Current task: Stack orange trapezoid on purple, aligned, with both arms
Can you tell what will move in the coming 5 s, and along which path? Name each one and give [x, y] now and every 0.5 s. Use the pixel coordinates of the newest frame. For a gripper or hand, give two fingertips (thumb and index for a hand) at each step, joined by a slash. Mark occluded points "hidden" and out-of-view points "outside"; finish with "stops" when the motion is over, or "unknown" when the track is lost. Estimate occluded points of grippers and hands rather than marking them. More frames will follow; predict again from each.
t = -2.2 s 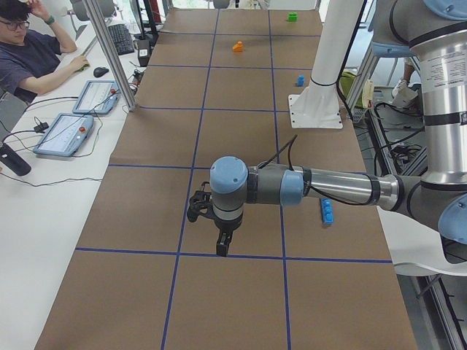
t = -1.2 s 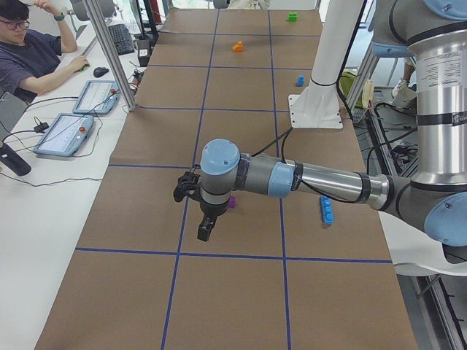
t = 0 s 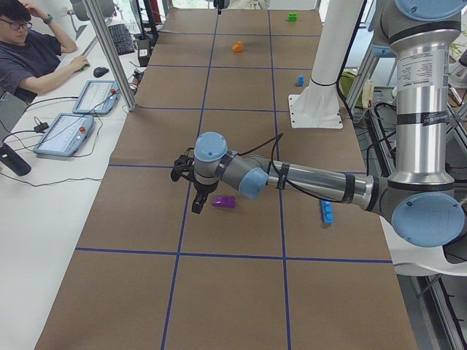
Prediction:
purple trapezoid block: [224, 202] [224, 202] [224, 202] [224, 202] [224, 202] [223, 189] [223, 174] [228, 142] [234, 110] [235, 104] [235, 105]
hand on the left: [26, 10]/[23, 5] [26, 10]/[23, 5] [25, 9]/[23, 5] [22, 15]/[19, 10] [19, 22]/[14, 16] [17, 29]/[13, 21] [16, 35]/[12, 27] [15, 32]/[11, 25] stops
robot's left gripper: [199, 210]/[208, 189] [218, 208]/[222, 188] [227, 208]/[231, 190] [227, 206]/[229, 194] [227, 206]/[229, 199] [227, 205]/[229, 198] [225, 179]/[227, 173] [230, 134]/[231, 128] [239, 107]/[240, 102] [236, 104]/[237, 100] [237, 108]/[237, 104]

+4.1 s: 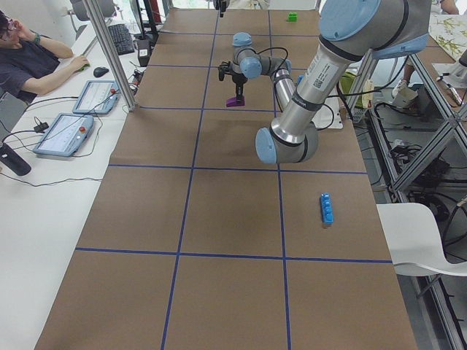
robot's left gripper: [239, 104]/[239, 99] [237, 105]/[237, 101] [237, 108]/[237, 104] [237, 108]/[237, 104] [237, 109]/[237, 105] [236, 109]/[237, 101] [230, 107]/[233, 96] [214, 130]/[223, 117] [204, 142]/[215, 129] stops
robot's right gripper: [223, 19]/[219, 12] [223, 19]/[219, 12] [223, 19]/[219, 12] [223, 19]/[219, 12] [223, 19]/[219, 12] [223, 19]/[219, 12] [224, 23]/[220, 16] [230, 36]/[229, 30] [236, 44]/[234, 38] [239, 48]/[238, 42] [240, 50]/[239, 46]

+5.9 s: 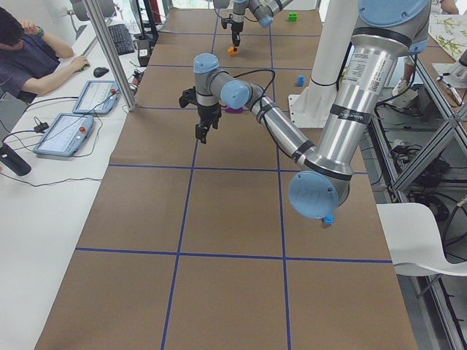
orange trapezoid block: [233, 50] [223, 53] [227, 67] [232, 83] [236, 97] [236, 99] stops
hand on the left: [20, 27]/[17, 23] [20, 27]/[17, 23] [21, 26]/[17, 22] [21, 25]/[17, 21] [22, 23]/[19, 20] [28, 18]/[25, 15] [24, 25]/[21, 25] [20, 31]/[17, 34] [18, 35]/[14, 37] [17, 36]/[12, 36] [16, 37]/[11, 35]
hand on the right: [85, 58]/[90, 64] [85, 58]/[90, 64] [85, 58]/[90, 64] [85, 58]/[90, 64] [84, 57]/[89, 63] [77, 51]/[83, 54] [48, 47]/[49, 48] [18, 43]/[15, 42] [7, 40]/[1, 38] [9, 38]/[2, 36] [11, 36]/[3, 35]
robot's left gripper: [204, 143]/[215, 130] [206, 158]/[216, 144] [198, 174]/[210, 158] [197, 183]/[210, 166] stops
robot's right gripper: [236, 52]/[235, 50] [226, 54]/[225, 52] [227, 68]/[227, 65] [233, 86]/[234, 83] [238, 98]/[238, 94] [238, 100]/[239, 96] [238, 100]/[239, 96] stops

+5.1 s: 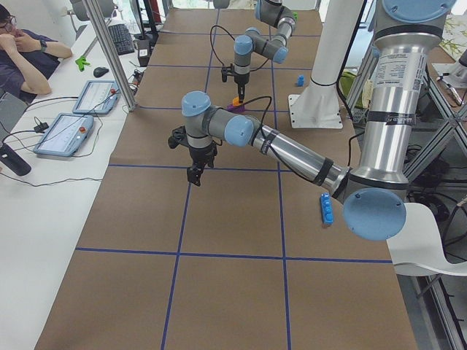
hand on the left: [15, 37]/[10, 35] [14, 38]/[9, 37] [14, 37]/[9, 35] [14, 35]/[9, 32] [14, 32]/[9, 29] [13, 30]/[5, 27] stops
robot's left gripper: [198, 185]/[211, 168] [198, 185]/[211, 168] [198, 185]/[211, 168] [198, 185]/[211, 168] [198, 185]/[211, 168] [200, 190]/[212, 173] [202, 210]/[212, 191] [201, 235]/[212, 212] [205, 244]/[214, 219] [210, 249]/[218, 223] [211, 249]/[219, 224]
robot's right gripper: [240, 103]/[240, 99] [241, 104]/[241, 100] [241, 105]/[241, 101] [240, 108]/[239, 100] [239, 103]/[238, 93] [231, 76]/[231, 67] [218, 47]/[216, 39] [220, 26]/[216, 18] [229, 18]/[227, 10] [230, 12]/[229, 5] [232, 12]/[231, 5]

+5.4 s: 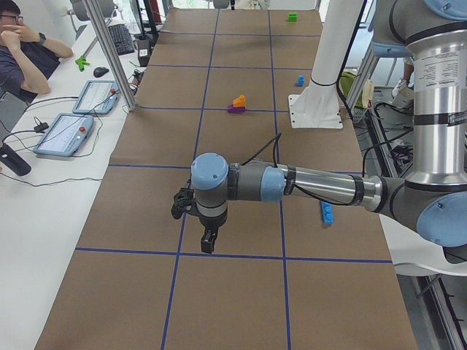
hand on the left: [13, 29]/[4, 26] [15, 29]/[5, 27] [16, 28]/[6, 27] [18, 27]/[9, 27] [20, 26]/[11, 26] [20, 27]/[12, 28] [20, 30]/[13, 31] [20, 33]/[14, 35] stops
hand on the right: [15, 33]/[7, 31] [16, 33]/[8, 31] [16, 33]/[8, 31] [17, 33]/[8, 31] [17, 33]/[9, 31] [19, 34]/[11, 32] [21, 36]/[13, 33] [24, 37]/[16, 34] stops

